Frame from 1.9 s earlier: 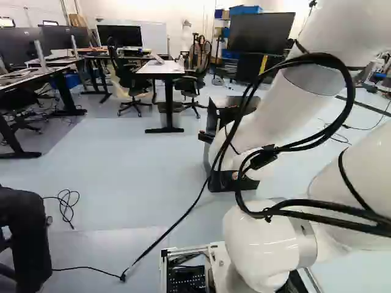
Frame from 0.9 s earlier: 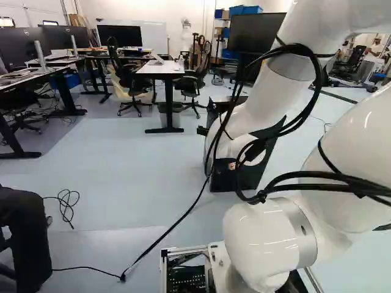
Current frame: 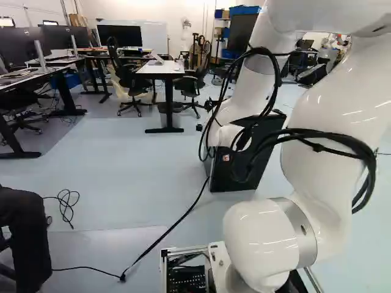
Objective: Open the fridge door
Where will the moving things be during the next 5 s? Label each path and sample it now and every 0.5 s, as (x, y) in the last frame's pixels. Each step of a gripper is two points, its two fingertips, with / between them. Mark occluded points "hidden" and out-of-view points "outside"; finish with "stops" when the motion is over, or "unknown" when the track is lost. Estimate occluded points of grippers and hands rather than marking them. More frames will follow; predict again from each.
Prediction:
robot gripper: (252, 128)/(230, 126) (250, 126)/(230, 123) (250, 126)/(230, 122) (250, 125)/(232, 121) (249, 124)/(233, 119) (249, 124)/(234, 118) (248, 126)/(236, 118) (245, 128)/(235, 117) (241, 129)/(233, 117) (237, 129)/(231, 116) (233, 127)/(230, 114)

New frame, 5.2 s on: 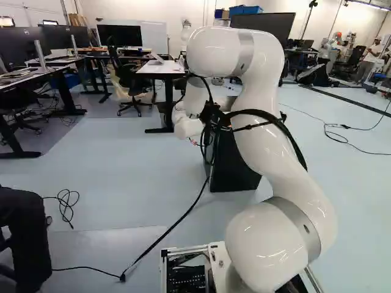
black mini fridge door: (243, 155) (243, 155) (243, 155) (243, 155) (243, 155) (243, 155) (243, 156) (243, 157) (245, 161) (246, 163) (248, 165)
robot gripper: (233, 127)/(230, 114) (233, 126)/(231, 114) (233, 125)/(231, 114) (235, 125)/(233, 114) (236, 123)/(234, 117) (235, 123)/(234, 118) (237, 125)/(236, 119) (239, 126)/(238, 121) (243, 130)/(242, 125) (246, 134)/(245, 129) (249, 138)/(250, 133)

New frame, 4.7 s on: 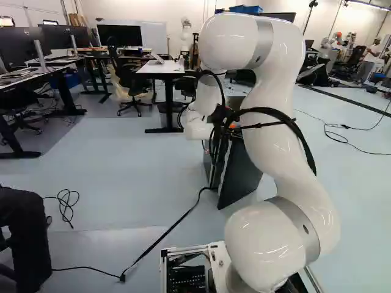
black mini fridge door: (247, 164) (249, 166) (252, 168) (254, 170) (255, 170) (255, 170) (258, 171) (261, 172) (263, 173) (266, 174) (267, 174)
robot gripper: (247, 136)/(247, 130) (251, 140)/(252, 135) (255, 145)/(257, 140) (259, 147)/(262, 141) (259, 147)/(265, 137) (260, 146)/(267, 134) (263, 143)/(271, 131) (267, 141)/(274, 129) (270, 140)/(277, 127) (269, 145)/(276, 132) (264, 151)/(272, 139)

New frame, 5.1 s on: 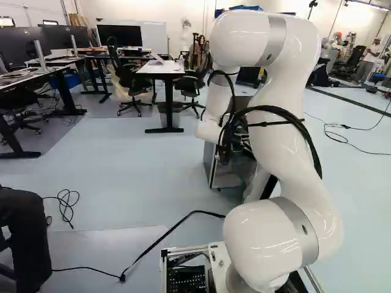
black mini fridge door: (267, 174) (267, 174) (267, 174) (268, 174) (270, 175) (275, 175) (277, 176) (279, 176) (283, 175) (288, 175) (292, 174)
black power cord: (172, 230) (172, 230) (172, 230) (172, 230) (172, 230) (175, 233) (176, 234) (176, 235) (179, 241) (182, 251) (185, 259)
robot gripper: (263, 152)/(271, 140) (255, 150)/(263, 138) (260, 140)/(267, 128) (267, 136)/(274, 124) (274, 133)/(280, 121) (280, 131)/(285, 120) (283, 130)/(287, 119) (287, 130)/(290, 119) (291, 131)/(293, 119) (293, 132)/(296, 120) (294, 132)/(296, 121)

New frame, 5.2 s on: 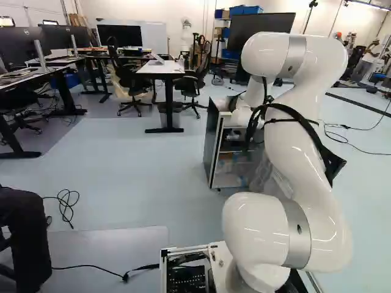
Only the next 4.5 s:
robot gripper: (292, 132)/(293, 120) (285, 131)/(285, 120) (283, 129)/(280, 118) (279, 128)/(273, 118) (275, 126)/(266, 117) (271, 126)/(258, 118) (267, 129)/(250, 123) (264, 134)/(244, 129) (262, 143)/(239, 139) (260, 148)/(236, 145)

